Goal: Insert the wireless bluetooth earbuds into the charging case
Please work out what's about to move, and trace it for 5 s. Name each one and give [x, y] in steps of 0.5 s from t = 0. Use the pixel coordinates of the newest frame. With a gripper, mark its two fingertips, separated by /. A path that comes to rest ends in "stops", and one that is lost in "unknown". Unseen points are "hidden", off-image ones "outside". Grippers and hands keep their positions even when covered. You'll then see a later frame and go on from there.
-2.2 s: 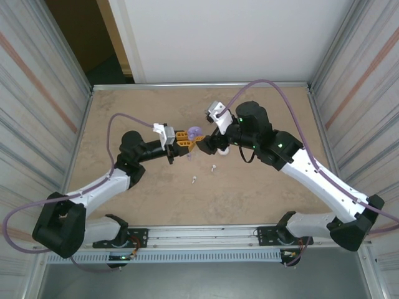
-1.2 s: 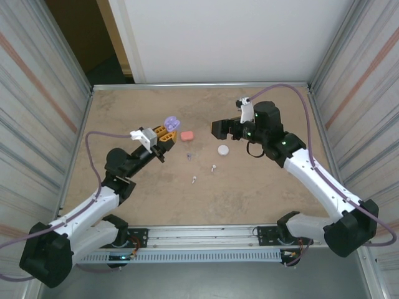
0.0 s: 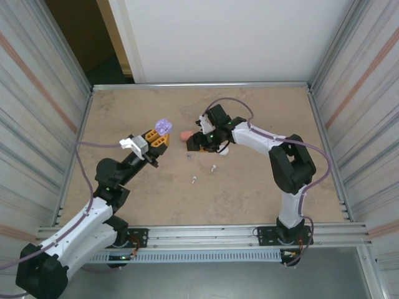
purple charging case: [163, 127] [162, 128] [162, 128] [162, 128] [163, 128] [163, 128] [163, 128] [163, 128] [167, 128] [172, 128] [175, 127]
robot's left gripper: [165, 131]/[168, 135] [163, 132]/[167, 135] [164, 133]/[167, 136] [164, 133]/[167, 136] [164, 133]/[167, 136] [164, 133]/[167, 136] [164, 133]/[167, 136] [164, 133]/[167, 136] [167, 133]/[170, 136] [172, 133]/[175, 136] [178, 132]/[180, 135]
robot's right gripper: [187, 149]/[197, 150] [185, 153]/[194, 152] [184, 153]/[192, 152] [185, 155]/[192, 154] [185, 154]/[192, 153] [185, 155]/[192, 153] [187, 155]/[191, 154] [188, 154]/[191, 154] [193, 147]/[197, 146] [203, 130]/[206, 130] [202, 119]/[206, 118]

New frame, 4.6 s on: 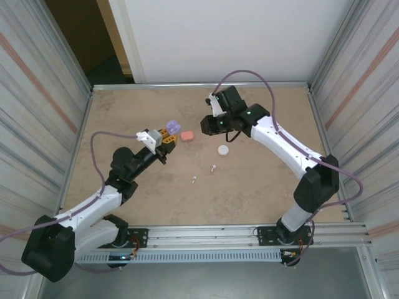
purple charging case: [173, 128] [176, 127] [179, 127] [182, 126] stops
robot's left gripper: [173, 132]/[176, 135] [179, 132]/[182, 135] [183, 131]/[185, 134] stops
robot's right gripper: [203, 127]/[207, 127] [199, 118]/[203, 117] [188, 118]/[192, 117] [186, 118]/[190, 116] [184, 119]/[187, 117] [183, 120]/[186, 118] [183, 119]/[187, 118] [183, 123]/[187, 121] [183, 120]/[191, 116] [190, 117]/[199, 114] [188, 116]/[198, 113]

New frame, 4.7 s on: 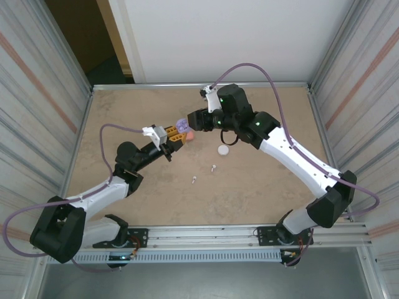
purple charging case: [183, 126] [185, 128] [187, 131] [189, 131] [189, 133] hidden hidden [192, 134] [191, 132] [192, 125] [201, 120]
robot's left gripper: [183, 130]/[186, 134] [184, 131]/[186, 134] [188, 135]/[190, 139] [190, 136]/[192, 140] [192, 136]/[193, 140] [193, 137]/[194, 141] [193, 137]/[194, 141] [193, 136]/[194, 140] [190, 135]/[192, 138] [189, 127]/[191, 130] [201, 123]/[203, 125]
robot's right gripper: [189, 117]/[197, 114] [192, 117]/[203, 114] [192, 124]/[199, 120] [186, 131]/[193, 127] [186, 131]/[191, 126] [185, 133]/[190, 126] [186, 133]/[190, 126] [188, 132]/[193, 124] [199, 117]/[206, 112] [215, 113]/[224, 110] [229, 107]/[238, 108]

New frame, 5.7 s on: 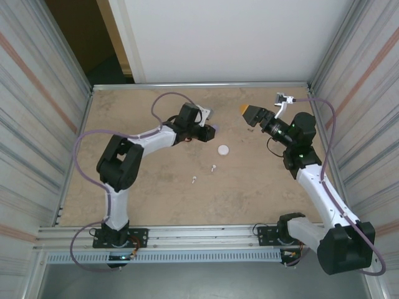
robot's left gripper: [212, 133]/[214, 133] [213, 137]/[216, 138] [214, 136]/[217, 137] [213, 137]/[218, 138] [209, 137]/[217, 138] [203, 121]/[213, 122] [178, 115]/[191, 117] [160, 119]/[174, 119] [151, 122]/[166, 121] stops
robot's right gripper: [243, 106]/[251, 108] [245, 108]/[255, 110] [246, 108]/[256, 111] [247, 109]/[257, 112] [249, 112]/[261, 114] [247, 127]/[263, 122] [241, 138]/[257, 123] [232, 158]/[236, 137] [230, 161]/[230, 141] [226, 157]/[226, 138] [223, 156]/[223, 140]

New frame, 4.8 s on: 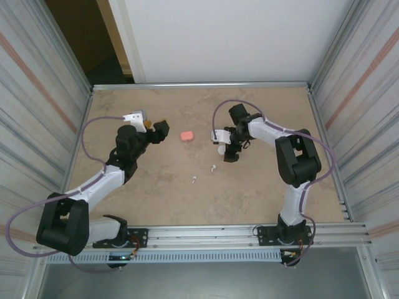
white charging case: [223, 150] [223, 150] [223, 149] [222, 147] [221, 136] [221, 124] [220, 120] stops
robot's left gripper: [151, 122]/[166, 121] [152, 123]/[166, 122] [153, 124]/[167, 123] [155, 123]/[168, 123] [164, 117]/[176, 120] [173, 116]/[182, 121] [196, 120]/[204, 125] [210, 120]/[215, 125] [214, 121]/[218, 124] [217, 123]/[219, 125] [218, 123]/[219, 124]
robot's right gripper: [224, 157]/[224, 139] [224, 156]/[223, 142] [224, 155]/[224, 144] [223, 152]/[223, 143] [221, 139]/[223, 129] [220, 128]/[223, 118] [218, 126]/[221, 115] stops

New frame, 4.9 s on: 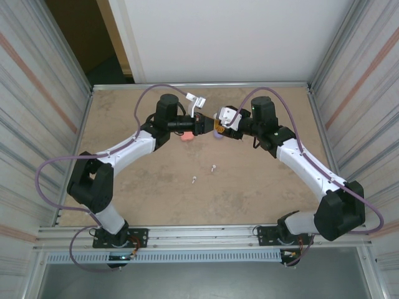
white charging case: [219, 119] [214, 119] [198, 116] [193, 120] [191, 122] [193, 125] stops
robot's left gripper: [217, 123]/[219, 124] [212, 123]/[214, 124] [197, 120]/[199, 122] [192, 123]/[194, 126] [190, 125]/[192, 128] [193, 127]/[195, 130] stops
robot's right gripper: [217, 126]/[221, 113] [218, 133]/[226, 112] [220, 134]/[234, 112] [227, 124]/[246, 110] [236, 123]/[250, 115] [220, 126]/[229, 114] [206, 128]/[213, 114] [201, 127]/[208, 114] [199, 126]/[207, 114] [198, 122]/[207, 110] [197, 119]/[206, 108]

